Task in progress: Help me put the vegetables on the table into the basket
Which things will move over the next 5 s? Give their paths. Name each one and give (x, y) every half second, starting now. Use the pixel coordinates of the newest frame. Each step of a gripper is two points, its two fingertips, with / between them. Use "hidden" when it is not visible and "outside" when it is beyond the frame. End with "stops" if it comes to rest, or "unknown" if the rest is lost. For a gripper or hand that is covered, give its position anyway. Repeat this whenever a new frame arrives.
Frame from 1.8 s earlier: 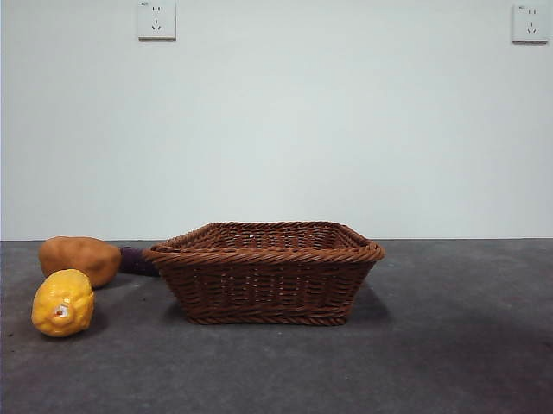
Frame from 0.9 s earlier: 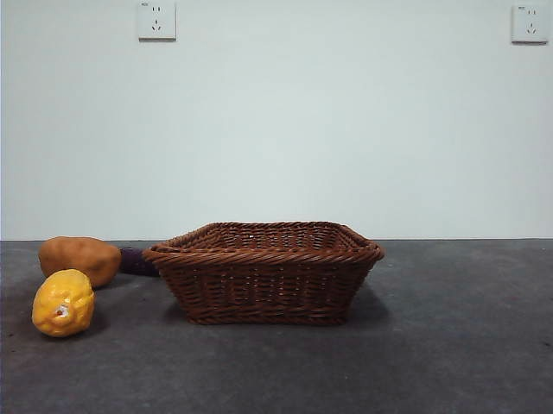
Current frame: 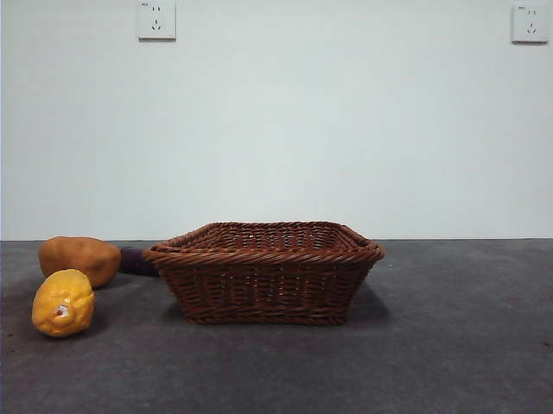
brown wicker basket: (264, 272) (264, 272) (264, 272) (264, 272) (280, 270) (348, 117) (394, 27) (404, 19) (401, 71) (362, 172) (330, 221)
bumpy yellow gourd: (63, 303) (63, 303) (63, 303) (63, 303) (63, 303) (63, 303) (63, 303) (58, 305) (59, 158) (88, 36) (223, 91)
left gripper: outside outside outside outside (26, 55)/(0, 69) (68, 152)/(0, 164) (102, 261)/(1, 275) (95, 300)/(20, 301) (90, 154)/(30, 150) outside outside
right gripper: outside (396, 78)/(463, 129) (346, 150)/(415, 185) (326, 230)/(378, 244) (332, 243)/(354, 246) (381, 80)/(391, 81) outside outside (429, 49)/(442, 50) (401, 122)/(416, 121) (380, 171)/(396, 169)

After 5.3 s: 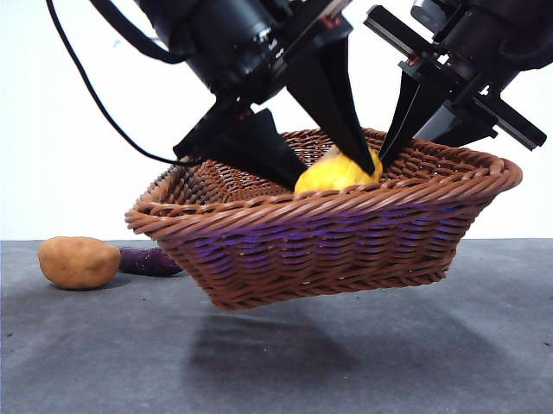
brown wicker basket: (324, 217) (329, 207) (335, 171) (361, 86) (358, 91) (356, 92) (359, 96) (373, 126) (358, 184) (345, 201) (344, 203)
bumpy yellow gourd: (338, 179) (343, 188) (344, 152) hidden (386, 71) (387, 71) (391, 74) (402, 100) (371, 159) (349, 178) (345, 182)
brown potato: (79, 262) (79, 262) (79, 262) (79, 262) (80, 262) (81, 261) (86, 256) (80, 200) hidden hidden (256, 166)
left gripper: (372, 173)/(307, 190) (315, 148)/(230, 177) (83, 103)/(32, 101) (86, 221)/(56, 202) (93, 235)/(74, 219) (92, 268)/(80, 250) (99, 278)/(88, 262) (102, 216)/(83, 203) outside outside (307, 160)/(235, 168)
right gripper: (378, 169)/(394, 167) (377, 160)/(393, 157) (374, 127)/(391, 126) (393, 38)/(409, 38) (391, 41)/(408, 41) (390, 41)/(406, 41) (392, 44)/(408, 44) (404, 65)/(421, 64) (382, 125)/(399, 123) (367, 144)/(385, 142) (367, 145)/(385, 143)

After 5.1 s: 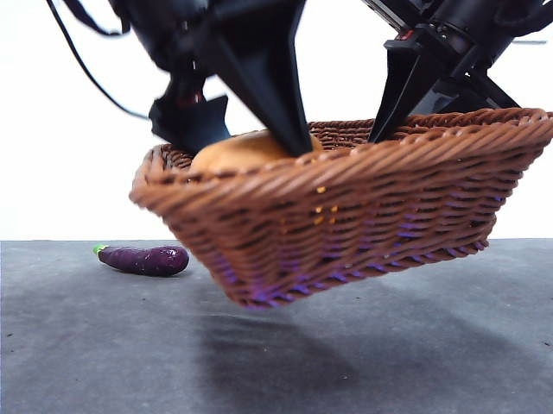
brown wicker basket: (344, 204) (394, 138) (411, 83) (413, 77) (413, 77) (414, 78) (425, 157) (409, 219) (393, 264) (393, 263) (389, 205)
bumpy yellow gourd: (344, 183) (401, 123) (437, 63) (444, 57) (445, 57) (449, 57) (462, 130) hidden hidden (422, 219) (407, 217)
brown potato: (256, 166) (307, 111) (343, 48) (350, 40) (352, 40) (353, 41) (363, 124) (329, 166) (297, 193) (293, 198) (290, 155)
purple eggplant: (143, 260) (143, 260) (143, 260) (143, 260) (143, 260) (123, 260) (100, 157) (208, 111) (304, 106) (301, 178) (294, 190)
left gripper: (307, 160)/(235, 168) (174, 55)/(115, 73) (161, 195)/(145, 189) (168, 256)/(158, 245) (169, 276)/(159, 263) (170, 274)/(161, 262) (154, 162)/(145, 150) (264, 123)/(249, 109) (363, 124)/(343, 109) (345, 142)/(325, 129) (278, 14)/(259, 0)
right gripper: (367, 145)/(385, 143) (419, 95)/(434, 93) (445, 33)/(460, 33) (446, 27)/(462, 27) (446, 27)/(461, 27) (448, 27)/(464, 27) (459, 95)/(476, 94) (442, 140)/(461, 140) (423, 173)/(444, 172) (414, 179)/(435, 176) (411, 142)/(430, 140)

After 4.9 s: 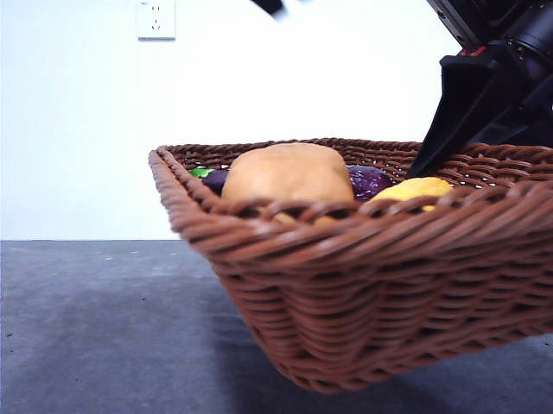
brown wicker basket: (393, 257) (405, 156) (457, 209) (467, 273) stops
bumpy yellow gourd: (407, 217) hidden (481, 197) (505, 266) hidden hidden hidden hidden hidden hidden hidden
brown potato: (289, 198) (322, 124) (404, 190) (428, 249) stops
purple eggplant: (294, 190) hidden (410, 189) (441, 253) stops
right gripper: (409, 177)/(429, 174) (436, 117)/(451, 117) (492, 177)/(504, 178) (512, 247)/(531, 251) (493, 246)/(551, 259) outside outside outside outside outside outside

